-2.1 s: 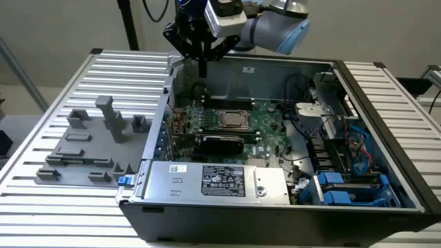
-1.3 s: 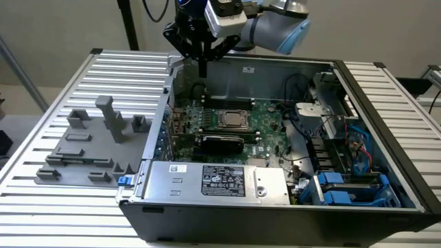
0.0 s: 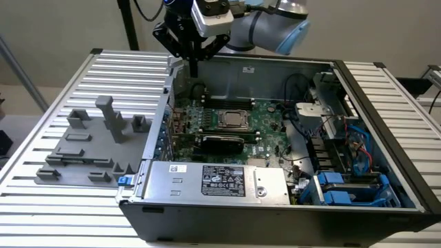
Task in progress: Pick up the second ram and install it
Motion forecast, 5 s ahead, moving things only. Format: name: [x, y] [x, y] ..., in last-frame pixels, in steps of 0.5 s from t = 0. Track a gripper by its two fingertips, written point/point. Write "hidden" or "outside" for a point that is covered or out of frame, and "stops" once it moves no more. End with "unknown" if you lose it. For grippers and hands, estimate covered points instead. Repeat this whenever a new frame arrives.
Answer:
gripper: [194, 75]/[194, 75] [182, 75]/[182, 75] [170, 75]/[170, 75] [158, 76]/[158, 76] [146, 78]/[146, 78] [134, 79]/[133, 79] [122, 81]/[121, 81] [109, 83]/[109, 83] [97, 85]/[97, 85] [85, 86]/[85, 86] [73, 88]/[73, 88]

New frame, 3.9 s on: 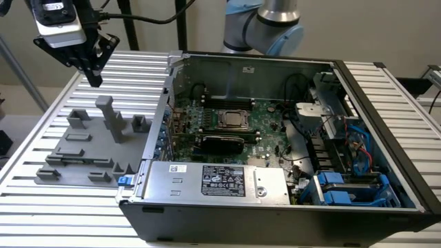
gripper: [99, 84]/[99, 84] [87, 86]/[87, 86] [75, 88]/[75, 88] [64, 90]/[64, 90] [58, 93]/[58, 93] stops

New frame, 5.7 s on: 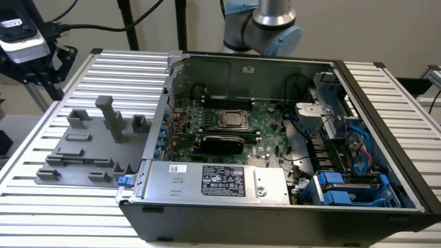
gripper: [60, 97]/[60, 98] [61, 99]/[61, 99] [62, 101]/[62, 101] [63, 102]/[62, 102] [63, 104]/[63, 104] [64, 105]/[64, 105] [65, 106]/[64, 106] [65, 107]/[65, 107] [66, 108]/[65, 108] stops

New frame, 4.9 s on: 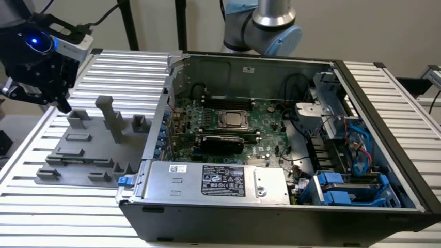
gripper: [67, 110]/[66, 110] [67, 111]/[67, 111] [67, 112]/[67, 112] [67, 112]/[67, 113] [65, 113]/[65, 114] [61, 115]/[61, 115] [60, 116]/[60, 117] [58, 119]/[58, 120] [58, 121]/[58, 122] [62, 119]/[57, 126] [65, 118]/[56, 130]

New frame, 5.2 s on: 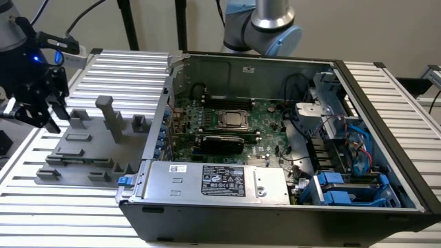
gripper: [66, 119]/[56, 131] [68, 122]/[59, 134] [69, 125]/[60, 137] [69, 125]/[60, 137] [69, 125]/[60, 137] [70, 126]/[61, 138] [71, 129]/[63, 141] [72, 133]/[64, 145] [73, 137]/[65, 149] [74, 140]/[67, 152] [76, 142]/[69, 154]

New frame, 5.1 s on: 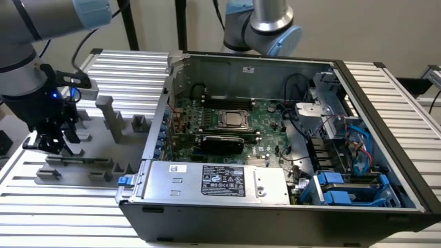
gripper: [76, 143]/[69, 155] [77, 145]/[71, 157] [79, 148]/[73, 160] [81, 150]/[74, 162] [82, 153]/[76, 165] [83, 154]/[77, 166] [85, 155]/[79, 167] stops

